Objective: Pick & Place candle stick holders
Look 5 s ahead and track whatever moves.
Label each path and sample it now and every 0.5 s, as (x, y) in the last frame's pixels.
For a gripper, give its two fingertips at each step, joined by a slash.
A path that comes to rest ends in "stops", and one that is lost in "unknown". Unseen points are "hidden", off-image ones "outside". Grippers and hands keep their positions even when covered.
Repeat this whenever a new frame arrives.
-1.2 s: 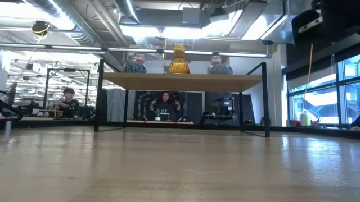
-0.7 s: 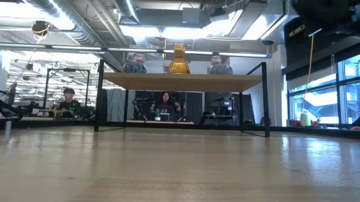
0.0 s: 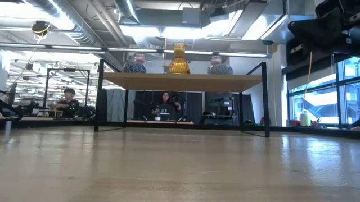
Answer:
robot's left gripper: outside outside outside outside outside outside (105, 4)/(105, 4) (95, 9)/(95, 9) outside outside (79, 34)/(79, 34)
robot's right gripper: (288, 26)/(288, 26) (297, 37)/(297, 37) (293, 48)/(292, 48) stops

